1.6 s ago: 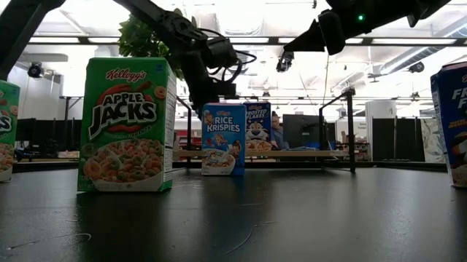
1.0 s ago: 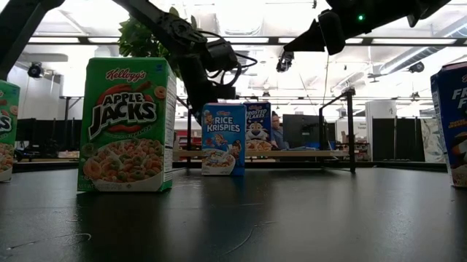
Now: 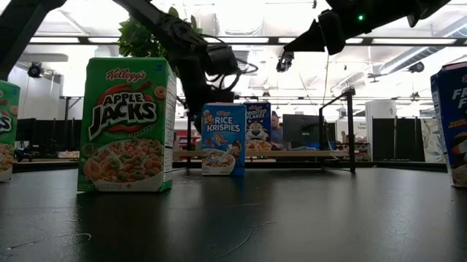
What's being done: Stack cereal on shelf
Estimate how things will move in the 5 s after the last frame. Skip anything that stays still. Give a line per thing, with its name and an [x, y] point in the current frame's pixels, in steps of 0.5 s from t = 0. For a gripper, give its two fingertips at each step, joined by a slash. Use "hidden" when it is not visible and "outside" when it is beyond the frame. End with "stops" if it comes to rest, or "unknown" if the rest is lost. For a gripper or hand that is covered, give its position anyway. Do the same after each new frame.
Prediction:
left gripper: [203, 136]/[211, 135] [205, 115]/[211, 114] [209, 122]/[215, 121] [216, 90]/[220, 90] [215, 23]/[219, 20] [200, 29]/[204, 26] [185, 36]/[188, 32] [172, 42]/[175, 38] [169, 45]/[173, 42] [167, 49]/[171, 46] [170, 57]/[174, 53]
right gripper: [283, 47]/[285, 50] [283, 47]/[285, 50] [283, 47]/[285, 50] [283, 47]/[285, 50] [268, 41]/[270, 44] [244, 60]/[247, 64] [221, 80]/[223, 83] [203, 94]/[205, 98] [206, 87]/[208, 91] [209, 80]/[212, 83] [215, 72]/[218, 75]

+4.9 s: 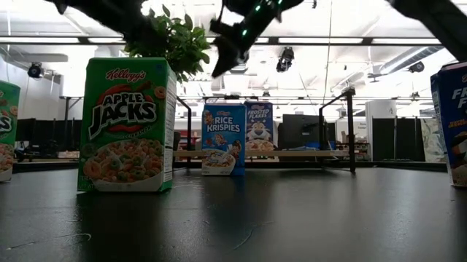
left gripper: [165, 52]/[169, 49] [189, 75]/[193, 72] [207, 101]/[213, 98] [210, 124]/[218, 122] [207, 131]/[215, 130] [207, 128]/[216, 126] [208, 125]/[217, 123] [206, 125]/[214, 123] [203, 126]/[211, 124] [203, 125]/[211, 123] [204, 129]/[211, 127]
right gripper: [212, 75]/[215, 78] [229, 60]/[232, 62] [243, 53]/[246, 55] [248, 56]/[251, 58] stops

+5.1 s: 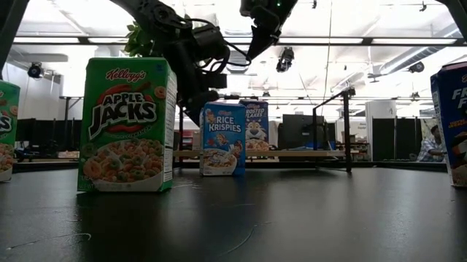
blue Rice Krispies cereal box: [223, 139] [223, 139] [224, 139] [230, 139] stops
left gripper: [204, 130]/[211, 128] [205, 128]/[213, 125] [208, 127]/[216, 124] [207, 134]/[214, 132] [198, 134]/[203, 131] [183, 124]/[189, 121] [168, 113]/[174, 110] [182, 132]/[186, 128] [195, 154]/[200, 150] [208, 166]/[212, 162] [205, 169]/[210, 165]
right gripper: [245, 59]/[249, 61] [245, 62]/[248, 64] [244, 63]/[248, 65] [243, 62]/[246, 65] [235, 68]/[238, 70] [225, 77]/[229, 80] [214, 87]/[219, 89] [217, 90]/[220, 92] [221, 94]/[225, 96] [223, 97]/[227, 99] [221, 114]/[226, 116]

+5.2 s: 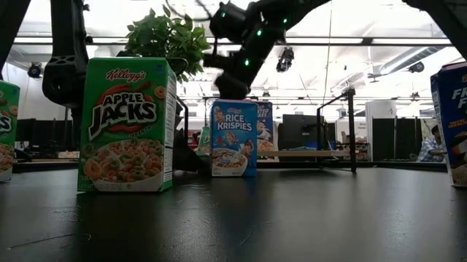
green Apple Jacks cereal box: [213, 150] [213, 150] [213, 149] [213, 148] [210, 143] [207, 139] [204, 136] [200, 137] [197, 138] stops
blue Rice Krispies cereal box: [233, 138] [233, 138] [237, 138] [244, 138] stops
left gripper: [204, 170]/[209, 167] [202, 170]/[207, 167] [201, 171]/[206, 167] [198, 171]/[204, 167] [188, 164]/[194, 160] [178, 158]/[184, 153] [171, 145]/[177, 141] [167, 123]/[173, 119] [163, 102]/[169, 98] [167, 95]/[173, 91] [177, 98]/[182, 92]
right gripper: [220, 122]/[226, 123] [218, 126]/[225, 127] [220, 124]/[227, 126] [221, 122]/[227, 123] [220, 115]/[226, 117] [219, 109]/[226, 111] [216, 104]/[222, 106] [208, 99]/[214, 101] [200, 94]/[205, 96] [195, 99]/[204, 100] [193, 109]/[207, 109]

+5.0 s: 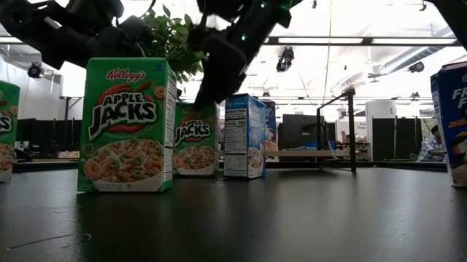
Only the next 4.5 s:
green Apple Jacks cereal box: [196, 138] [196, 138] [195, 93] [201, 107] [207, 119] [210, 126] [211, 128] stops
left gripper: [177, 98]/[182, 92] [162, 86]/[169, 82] [161, 57]/[167, 52] [162, 46]/[162, 36] [162, 37]/[158, 23] stops
right gripper: [193, 109]/[207, 109] [196, 114]/[202, 114] [198, 74]/[204, 74] [205, 90]/[209, 90] [210, 105]/[214, 105] [210, 112]/[215, 112] [210, 108]/[217, 108] [209, 102]/[216, 102] [212, 101]/[218, 102] [216, 104]/[221, 106]

